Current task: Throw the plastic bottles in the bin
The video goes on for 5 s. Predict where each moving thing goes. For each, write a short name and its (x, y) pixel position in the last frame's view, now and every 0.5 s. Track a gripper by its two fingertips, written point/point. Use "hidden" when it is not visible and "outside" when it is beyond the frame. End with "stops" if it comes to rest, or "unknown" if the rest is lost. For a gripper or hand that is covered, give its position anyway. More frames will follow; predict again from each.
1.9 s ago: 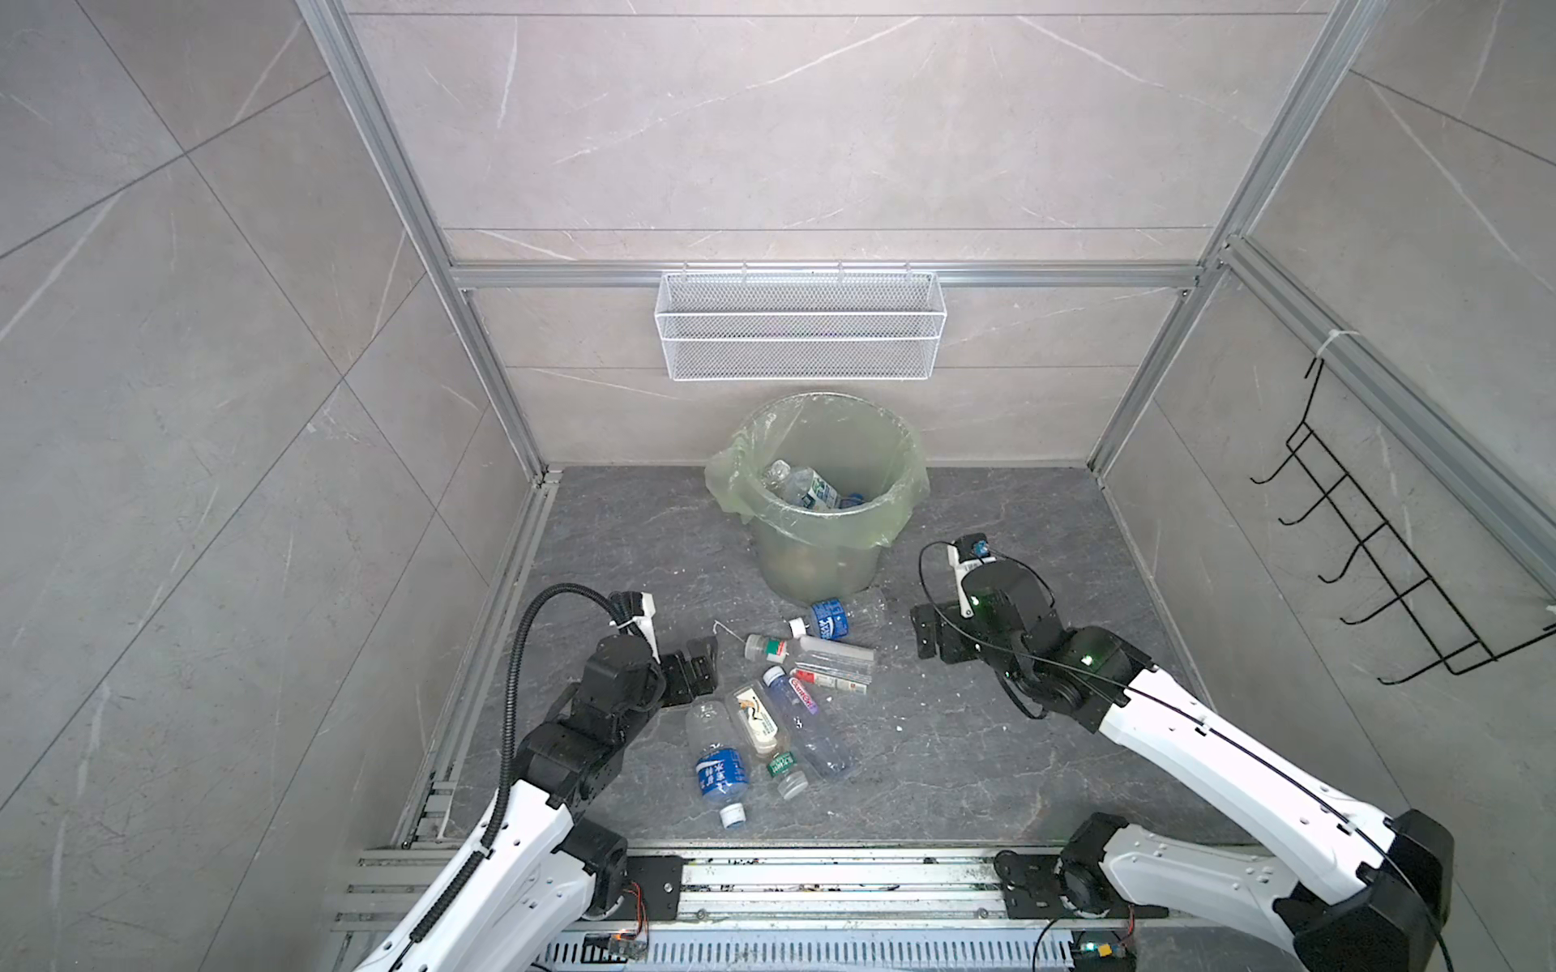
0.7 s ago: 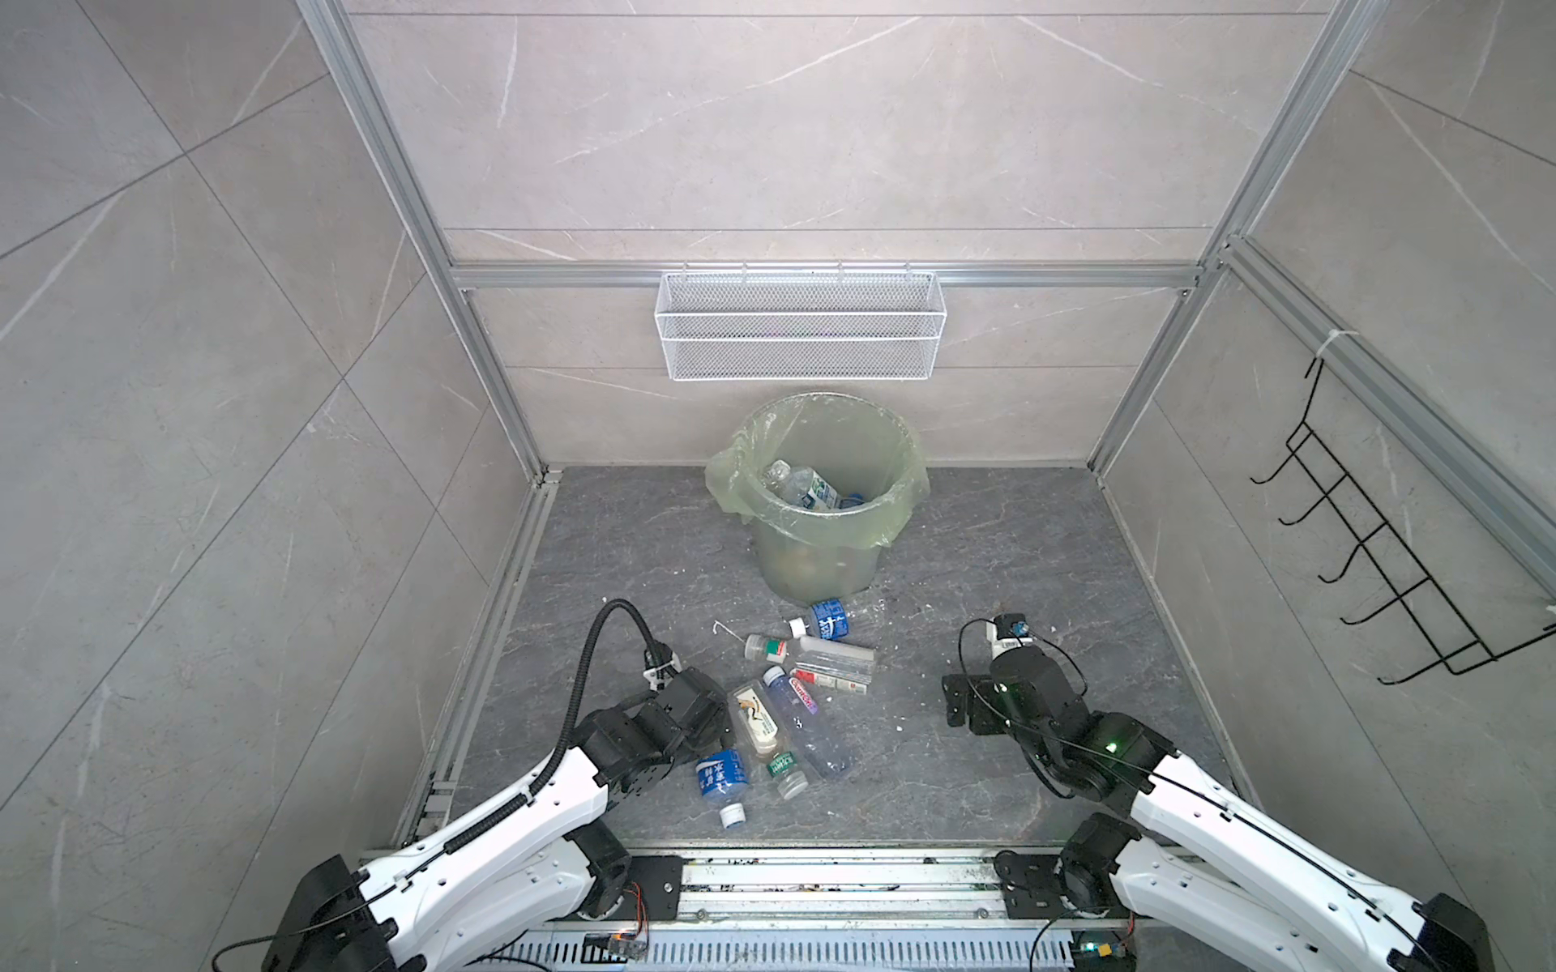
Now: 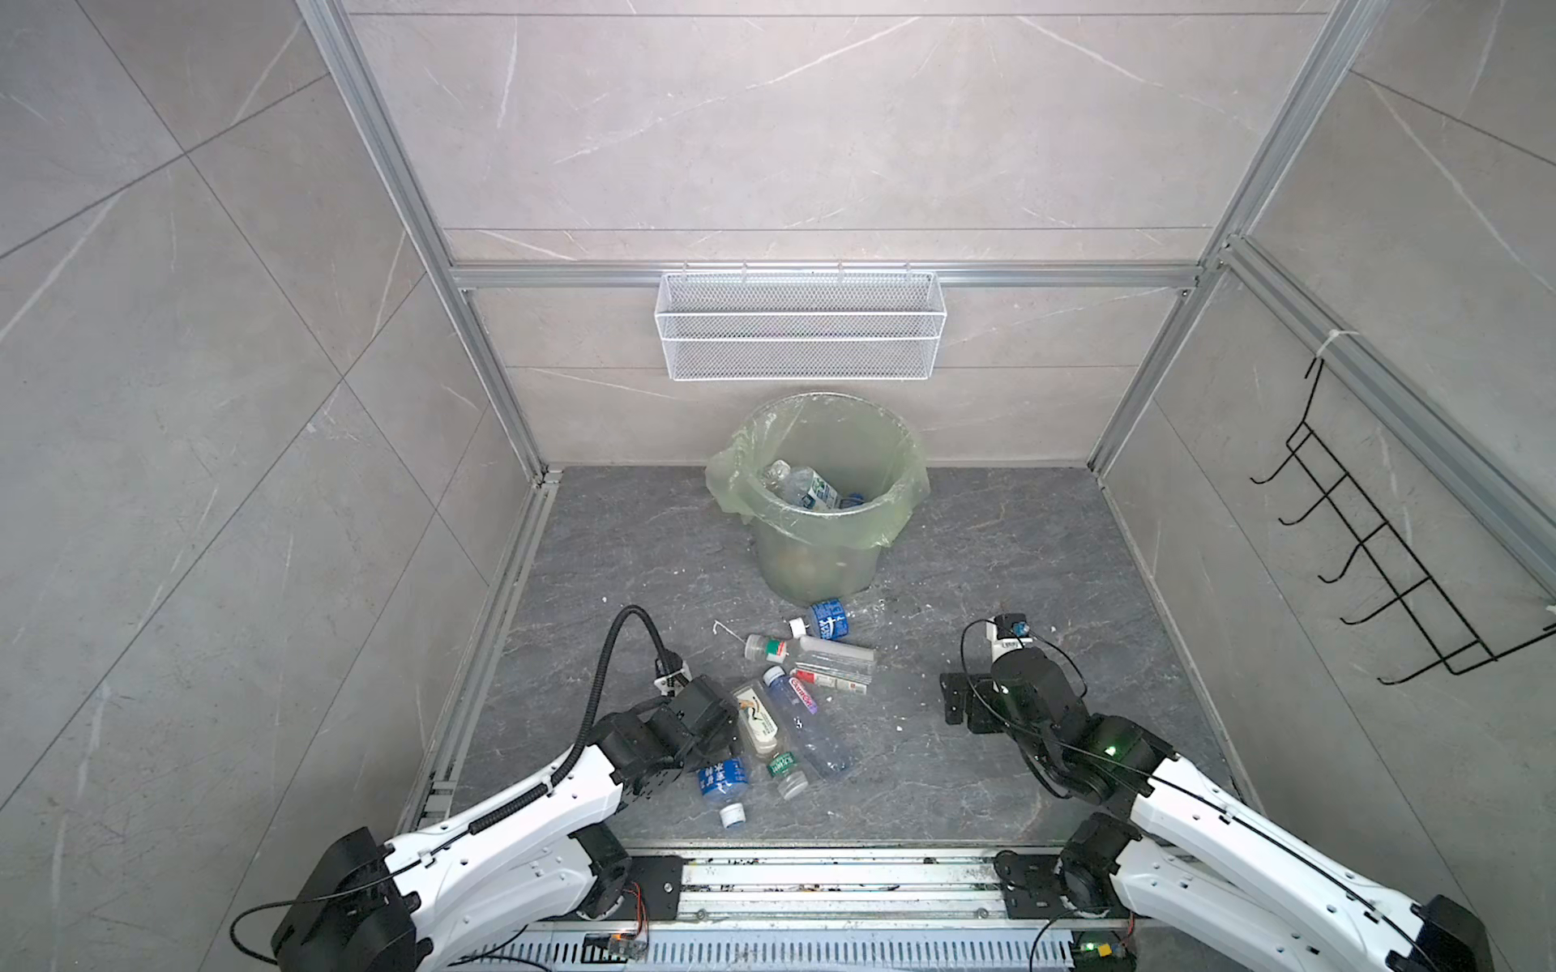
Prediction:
large blue-label bottle: (717, 758) (712, 763) (710, 761) (709, 730) (719, 684) (788, 522) (825, 465) (829, 484) stops
left gripper: (688, 763)/(737, 744) (688, 765)/(734, 748) (688, 763)/(732, 748) (689, 743)/(728, 730) (705, 705)/(737, 694) (793, 501)/(808, 472) (811, 437)/(820, 391) (775, 525)/(784, 479) (748, 598)/(755, 557) (733, 647)/(736, 606) (725, 672)/(726, 631)
right gripper: (946, 719)/(941, 678) (943, 719)/(938, 678) (943, 719)/(938, 678) (943, 719)/(938, 678) (943, 719)/(938, 678) (945, 719)/(940, 678) (946, 721)/(941, 678) (924, 729)/(915, 687) (884, 739)/(869, 698) (837, 752)/(818, 711) (789, 757)/(771, 719)

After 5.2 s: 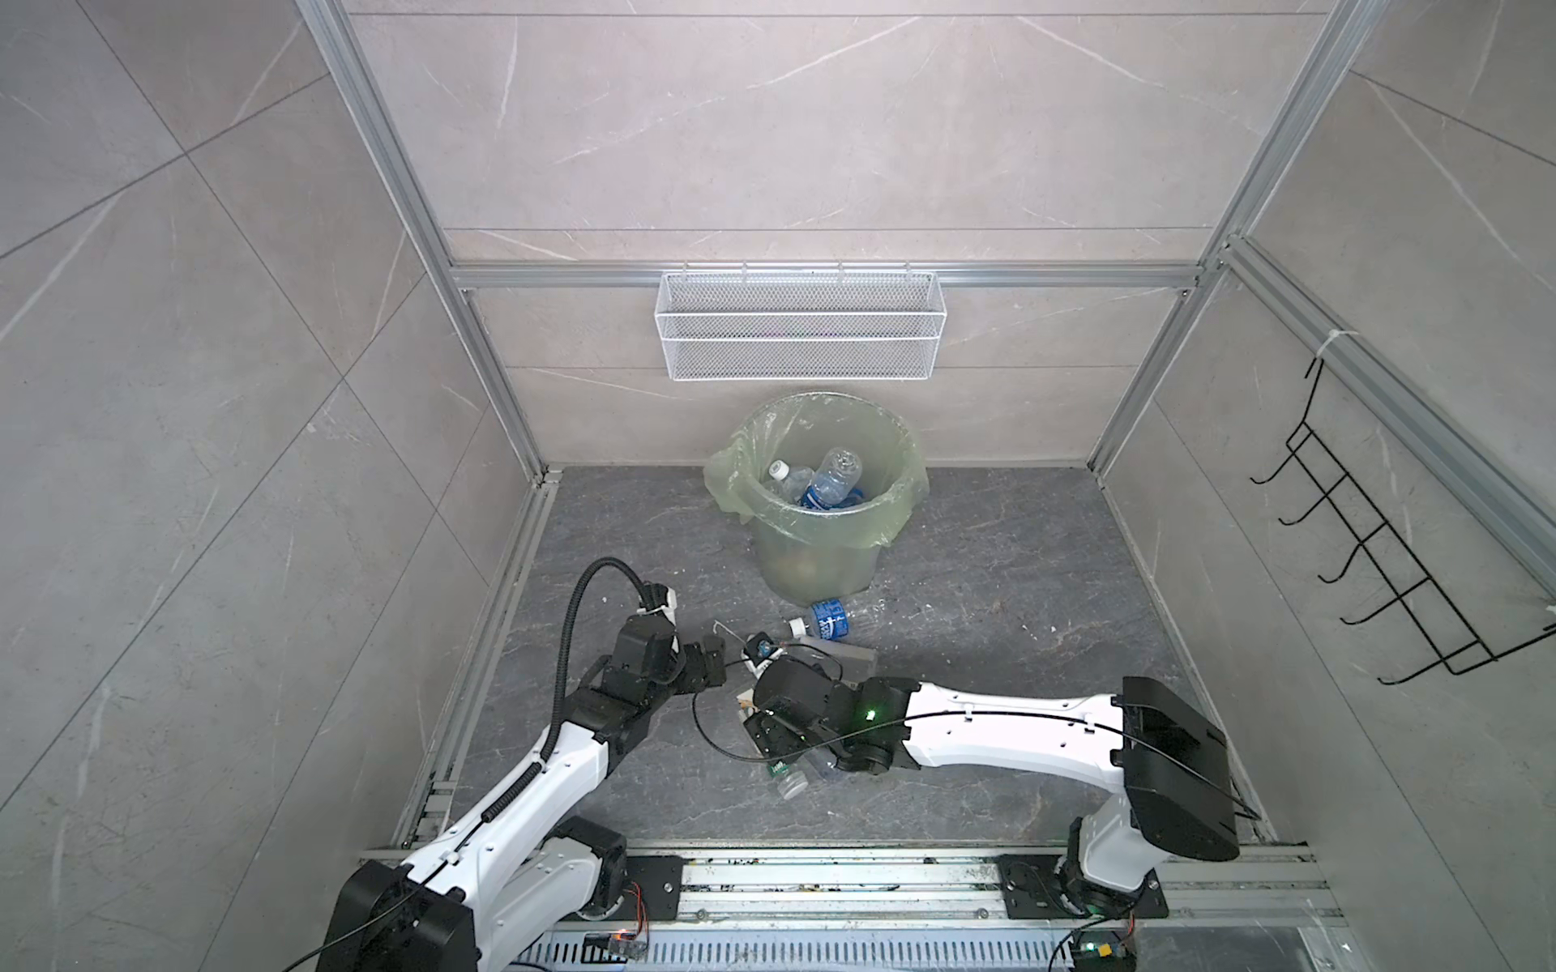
cream-label bottle with green neck: (766, 736) (766, 736) (766, 736) (766, 736) (767, 738) (770, 741) (790, 725) (854, 694) (886, 593) (810, 431) (801, 473)
right gripper: (766, 758)/(749, 722) (748, 768)/(743, 728) (744, 766)/(763, 733) (742, 766)/(778, 737) (747, 769)/(785, 739) (755, 770)/(789, 741) (787, 755)/(812, 726) (851, 732)/(880, 706) (875, 623)/(908, 602) (818, 416)/(820, 367) (873, 493)/(871, 442)

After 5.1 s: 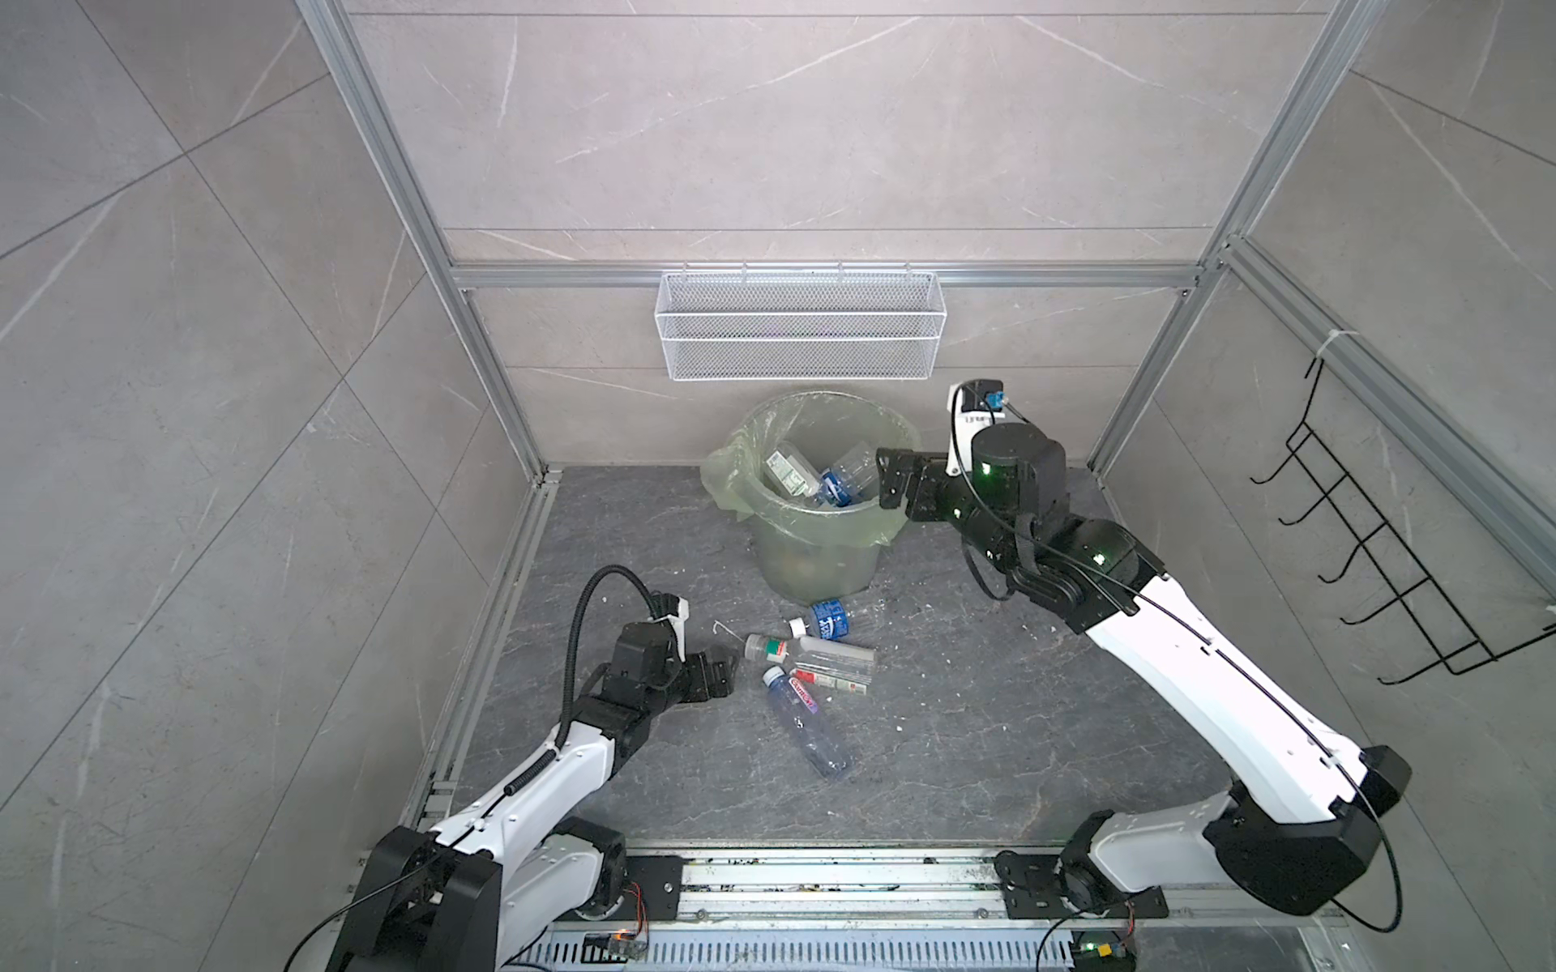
bluish clear bottle with white cap: (807, 724) (807, 724) (807, 724) (807, 724) (807, 724) (807, 724) (806, 727) (802, 730) (828, 719) (870, 689) (900, 629)
left gripper: (732, 693)/(737, 651) (739, 697)/(742, 656) (751, 710)/(756, 668) (749, 722)/(759, 680) stops
right gripper: (880, 503)/(878, 452) (909, 615)/(902, 569) (902, 678)/(885, 637) (841, 741)/(822, 702) (805, 748)/(808, 707) (788, 754)/(818, 718) (788, 758)/(822, 723) (795, 756)/(826, 732) (824, 750)/(853, 726) (865, 732)/(894, 705) (889, 674)/(914, 643)

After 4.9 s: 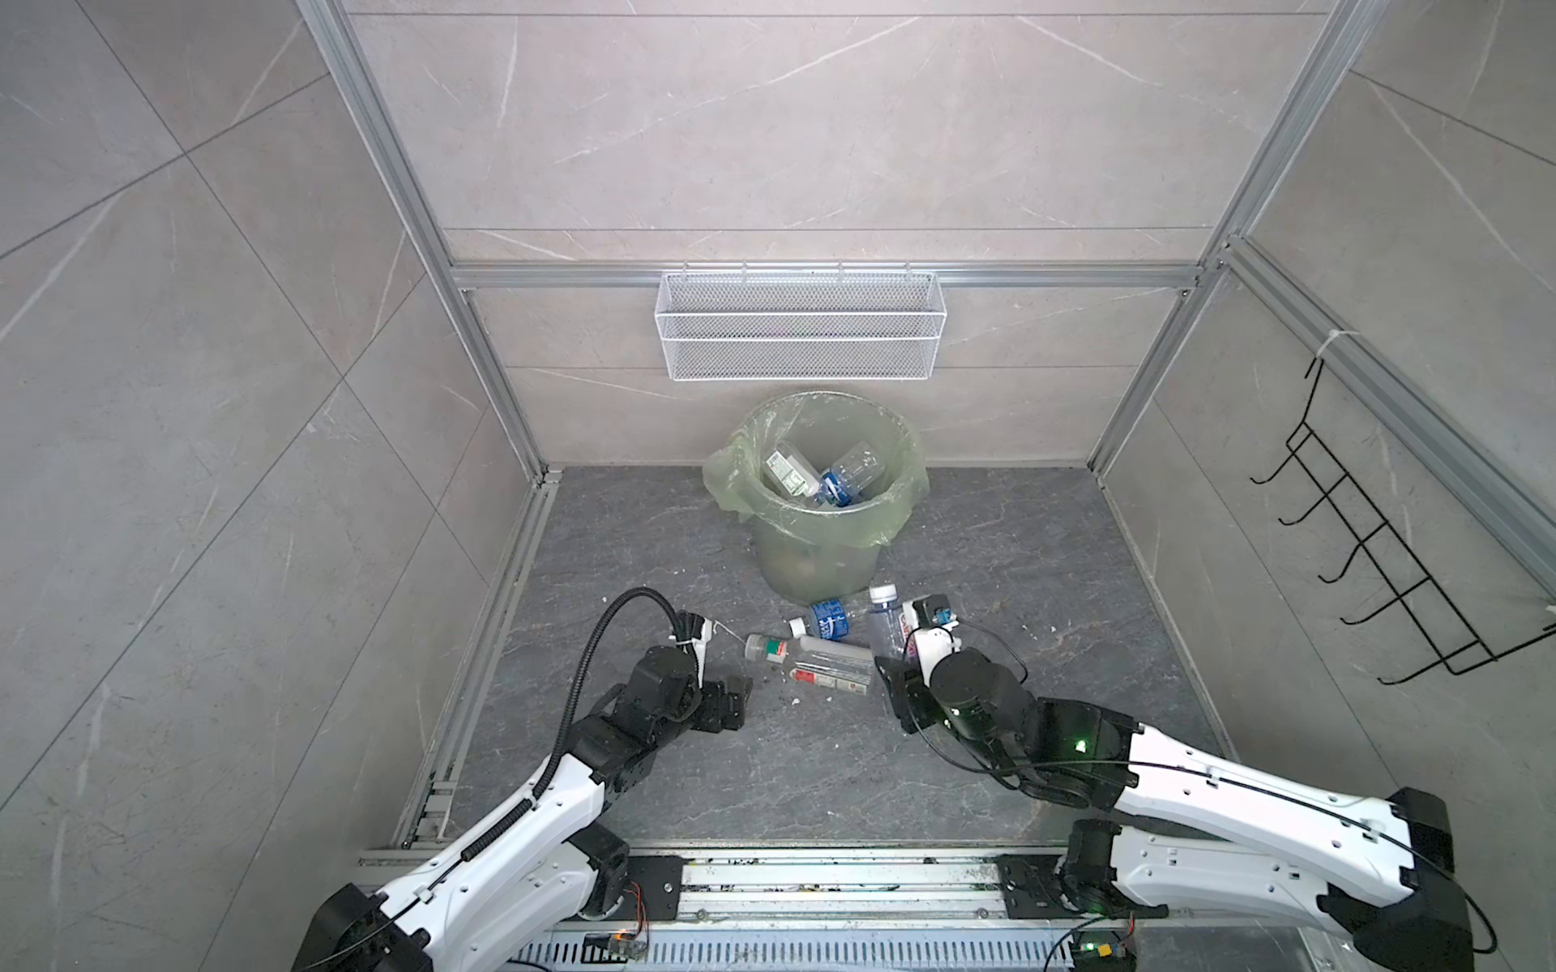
bluish clear bottle with white cap: (909, 659) (841, 433) (841, 464) (827, 465) (807, 446) stops
right gripper: (900, 712)/(929, 683) (817, 428)/(814, 379) (851, 476)/(848, 423) (877, 551)/(870, 502) (870, 612)/(855, 569) (849, 648)/(834, 605) (826, 676)/(815, 637) (812, 689)/(818, 650) (797, 703)/(821, 664) (795, 700)/(826, 668) (808, 704)/(837, 677)

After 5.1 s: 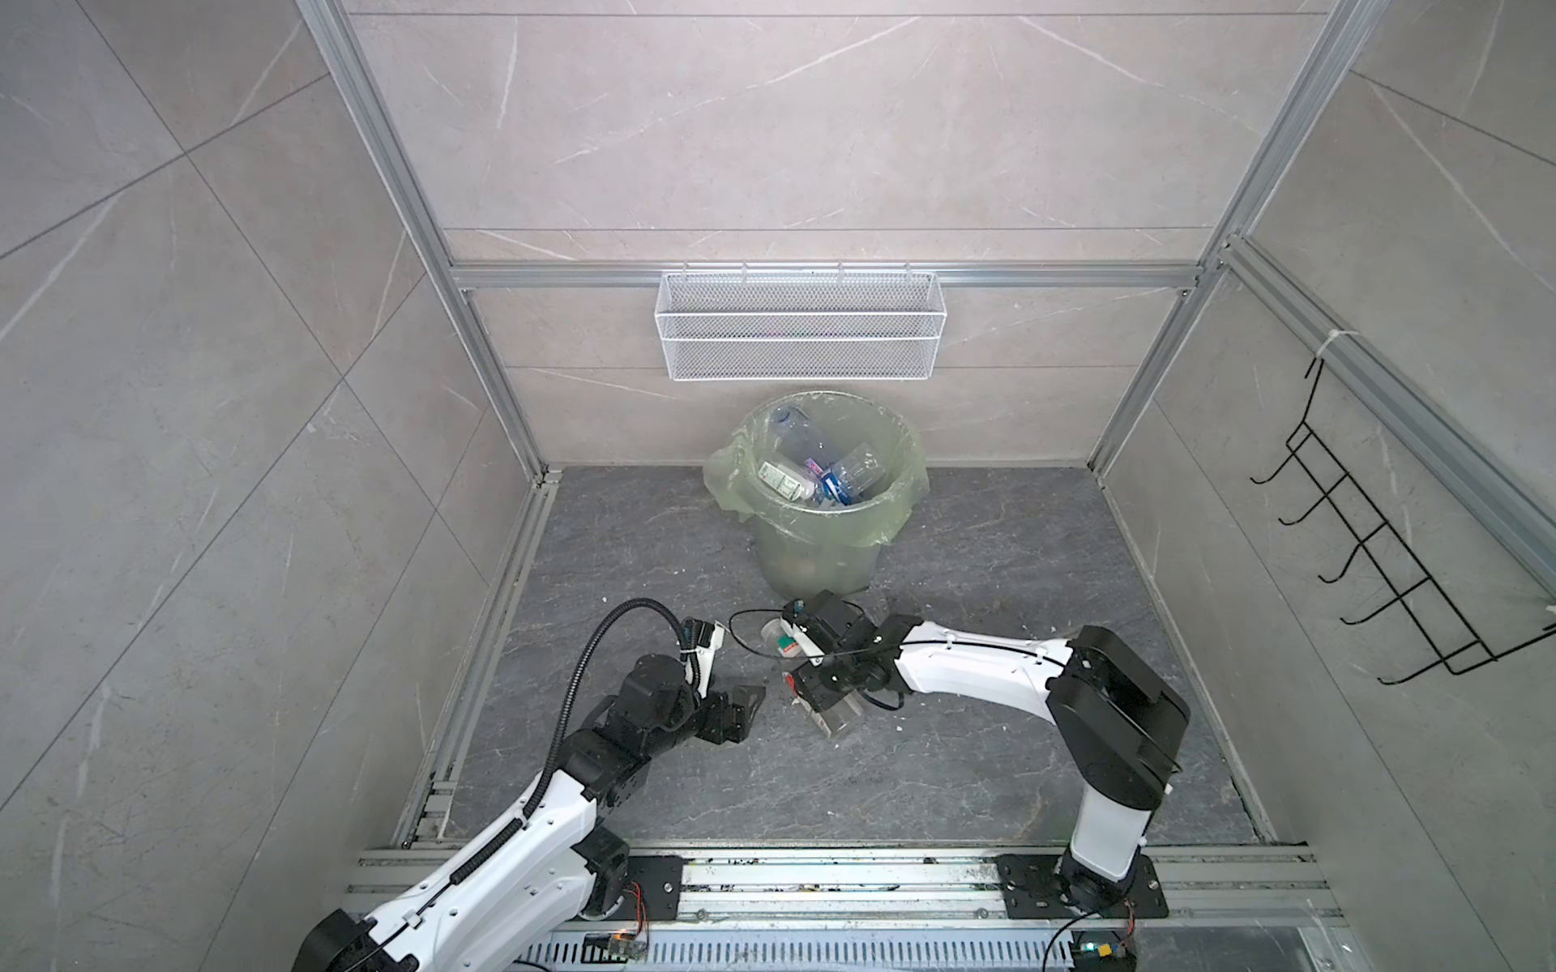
square clear bottle with red and white label: (814, 683) (851, 683) (884, 661) (885, 563) (838, 422) (834, 463) stops
left gripper: (744, 736)/(763, 693) (744, 736)/(763, 693) (744, 736)/(763, 693) (744, 736)/(763, 693) (743, 737)/(763, 692) (742, 739)/(761, 690) (743, 740)/(761, 693) (764, 729)/(783, 685) (798, 706)/(809, 664) (831, 680)/(829, 642) (864, 654)/(849, 619)
right gripper: (810, 705)/(839, 678) (849, 717)/(877, 685) (884, 700)/(913, 673) (879, 598)/(901, 563) (831, 429)/(832, 378) (866, 515)/(861, 465) (896, 596)/(886, 550) (920, 668)/(911, 624) (942, 701)/(936, 656) (960, 710)/(956, 664) (979, 720)/(976, 672)

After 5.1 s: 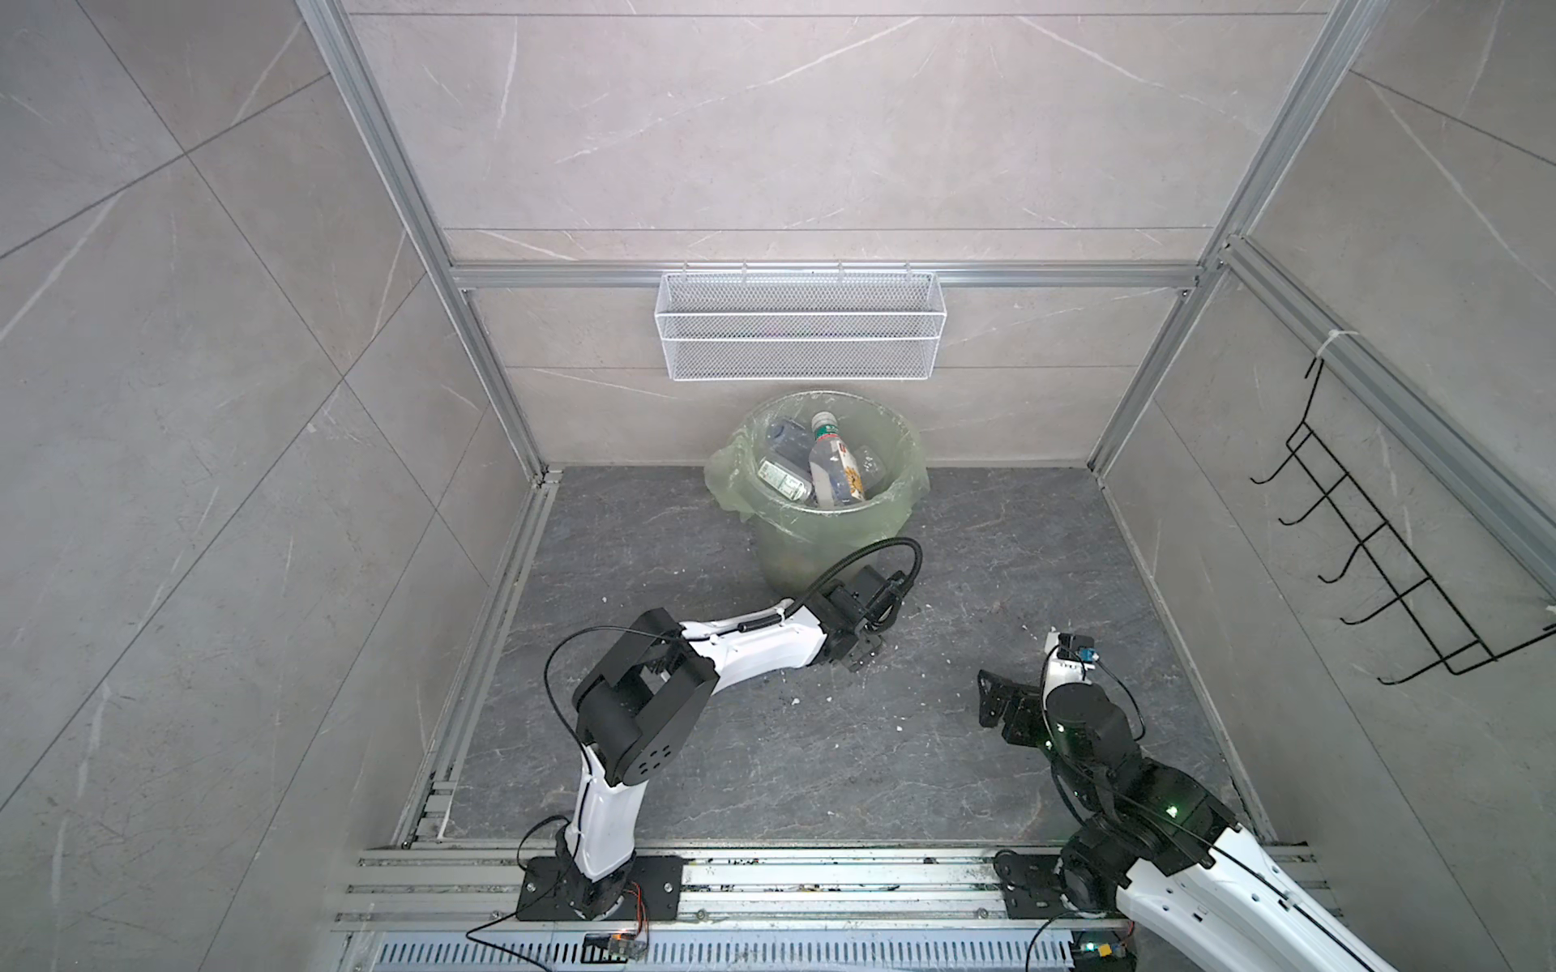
small blue-label bottle: hidden hidden hidden hidden (857, 627) (861, 626) (846, 639) (811, 663) (754, 662) (771, 553) (797, 454)
left gripper: (870, 649)/(853, 615) (870, 652)/(850, 612) (868, 658)/(842, 620) (867, 669)/(834, 638) (869, 667)/(836, 637) (877, 656)/(843, 629) (861, 669)/(827, 642) (824, 696)/(791, 668) (758, 704)/(734, 679) (778, 569)/(770, 533) (810, 445)/(814, 399)

